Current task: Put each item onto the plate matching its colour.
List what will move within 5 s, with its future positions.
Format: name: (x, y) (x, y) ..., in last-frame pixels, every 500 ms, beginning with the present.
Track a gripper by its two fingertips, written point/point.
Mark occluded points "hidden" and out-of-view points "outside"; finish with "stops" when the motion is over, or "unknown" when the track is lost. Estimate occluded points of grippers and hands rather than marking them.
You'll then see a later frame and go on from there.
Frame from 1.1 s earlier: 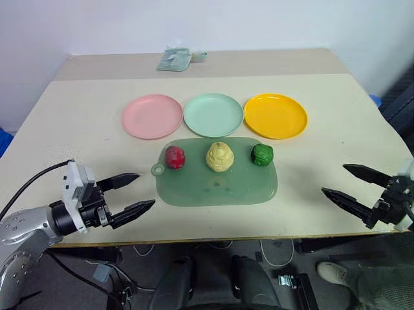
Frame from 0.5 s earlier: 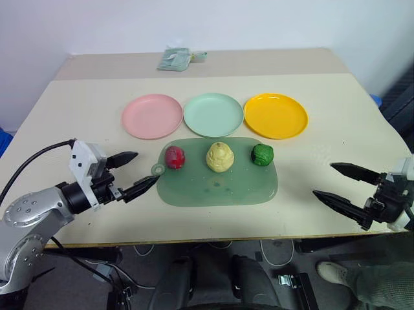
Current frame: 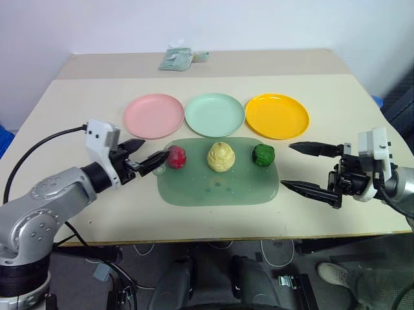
dark red round fruit: (175, 157) (176, 157) (175, 152) (161, 130) (149, 111) (166, 110) (170, 106) (165, 106) (163, 107) stops
pale yellow pear: (221, 157) (221, 157) (223, 156) (223, 156) (225, 156) (224, 156) (221, 156) (219, 156) (223, 138) (232, 109) (241, 79)
left gripper: (146, 140)/(170, 152) (161, 147)/(185, 152) (166, 149)/(185, 152) (153, 128)/(169, 129) (141, 107)/(156, 107) (150, 105)/(171, 105) (145, 138)/(163, 158) (136, 175)/(146, 210) (135, 177)/(145, 212) (138, 167)/(151, 200) (140, 158)/(157, 187)
right gripper: (289, 145)/(281, 181) (286, 145)/(279, 182) (286, 145)/(279, 183) (284, 143)/(278, 180) (283, 135)/(275, 172) (275, 134)/(266, 168) (250, 134)/(240, 163) (231, 135)/(222, 160) (231, 120)/(222, 141) (240, 92)/(230, 108) (248, 65)/(237, 75)

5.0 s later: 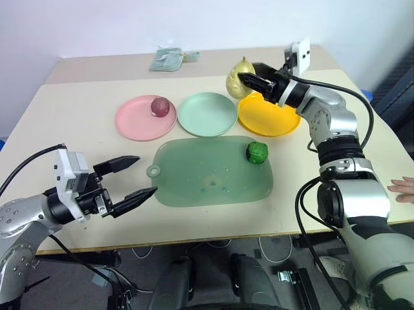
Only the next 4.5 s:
pale yellow pear: (241, 79) (260, 102) (253, 112) (254, 111) (256, 112) (254, 111) (253, 110) (252, 110) (253, 111) (258, 112)
bumpy green fruit: (257, 152) (254, 152) (254, 152) (256, 152) (257, 152) (242, 136) (223, 116) (213, 114) (216, 124) (217, 123)
left gripper: (140, 158)/(157, 187) (142, 151)/(165, 173) (146, 156)/(168, 179) (153, 166)/(169, 194) (148, 178)/(160, 211) (140, 166)/(160, 194) (133, 151)/(160, 174) (126, 144)/(158, 161) (130, 149)/(159, 166) (141, 157)/(164, 176)
right gripper: (248, 65)/(237, 75) (269, 89)/(255, 93) (272, 92)/(253, 101) (276, 117)/(261, 135) (256, 138)/(244, 156) (242, 126)/(230, 141) (224, 108)/(211, 119) (215, 94)/(197, 106) (236, 94)/(216, 113) (299, 148)/(276, 167)

